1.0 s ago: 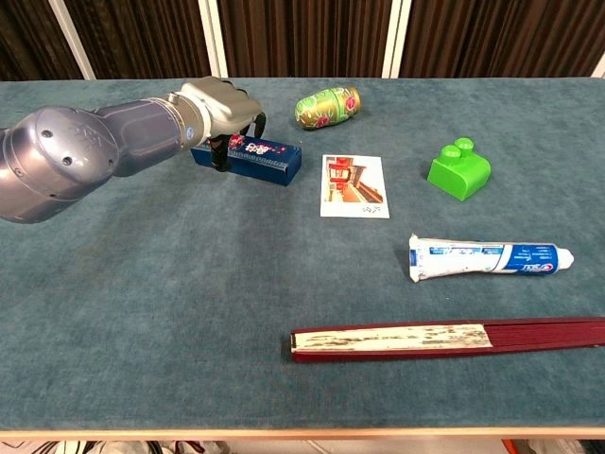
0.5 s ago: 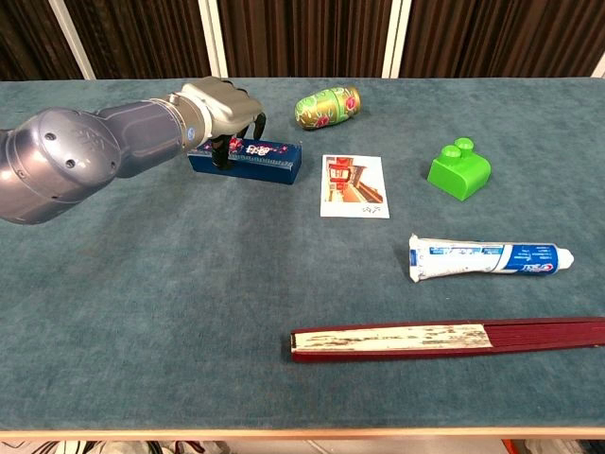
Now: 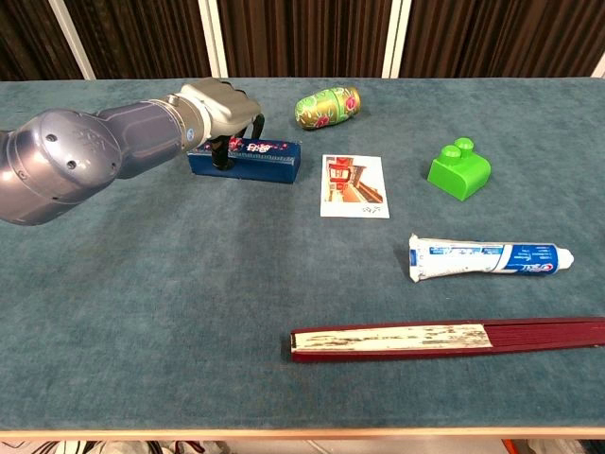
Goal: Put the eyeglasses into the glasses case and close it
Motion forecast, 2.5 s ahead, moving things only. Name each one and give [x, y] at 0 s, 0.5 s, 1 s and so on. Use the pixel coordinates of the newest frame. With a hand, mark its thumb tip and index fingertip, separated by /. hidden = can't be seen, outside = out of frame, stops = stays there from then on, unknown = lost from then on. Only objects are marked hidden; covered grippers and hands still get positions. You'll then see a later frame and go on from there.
robot hand: [227, 166]/[254, 141] [229, 171]/[269, 120] [223, 154]/[264, 93] [139, 139]/[178, 57] [37, 133]/[82, 23] outside

